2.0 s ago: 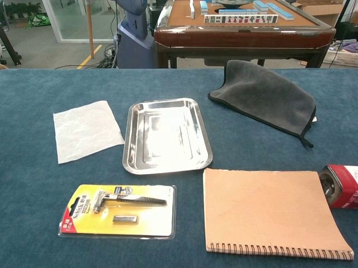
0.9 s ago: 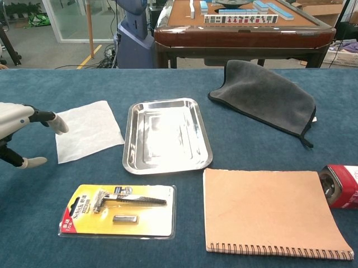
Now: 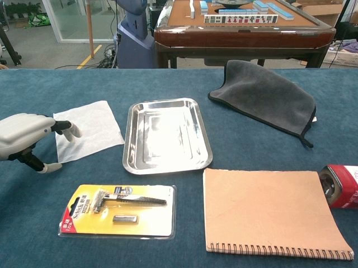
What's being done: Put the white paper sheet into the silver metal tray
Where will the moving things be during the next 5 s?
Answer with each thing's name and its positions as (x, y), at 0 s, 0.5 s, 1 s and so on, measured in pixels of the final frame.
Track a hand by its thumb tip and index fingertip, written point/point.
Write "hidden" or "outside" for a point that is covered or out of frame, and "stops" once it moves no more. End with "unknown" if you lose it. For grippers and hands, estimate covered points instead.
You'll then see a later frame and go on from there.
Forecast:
white paper sheet: (87, 131) (87, 131) (87, 128) (86, 127) (86, 126) (87, 124) (91, 120) (96, 114) (99, 106) (117, 92) (138, 101)
five-fingered robot hand: (62, 166)/(80, 136) (64, 167)/(80, 137) (66, 164)/(80, 135) (64, 158)/(78, 133) (62, 157)/(73, 135) (61, 154)/(68, 138) (63, 147)/(65, 139) (72, 131)/(72, 128) (87, 109)/(88, 106) (121, 80)/(122, 77) (146, 93)/(146, 91)

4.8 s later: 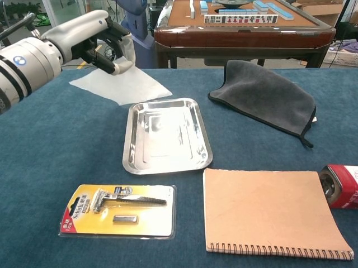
white paper sheet: (122, 82) (163, 130) (177, 138) (169, 137) (166, 136) stops
five-fingered robot hand: (132, 64)/(133, 62) (166, 136)/(167, 134) (178, 149)/(179, 147) (160, 153)/(161, 150) (152, 156)/(154, 153) (149, 157)/(151, 155) (148, 153)/(151, 152) (147, 154)/(161, 142) (142, 154)/(170, 121) (144, 137)/(162, 110) (151, 121)/(149, 116)

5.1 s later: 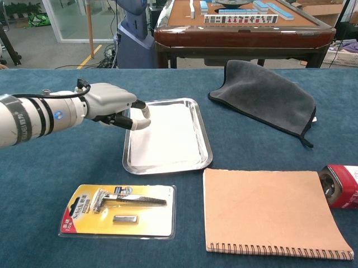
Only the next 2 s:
five-fingered robot hand: (150, 122)/(148, 117) (149, 126)/(144, 119) (152, 132)/(147, 124) (154, 128)/(149, 118) (116, 97)/(120, 80)

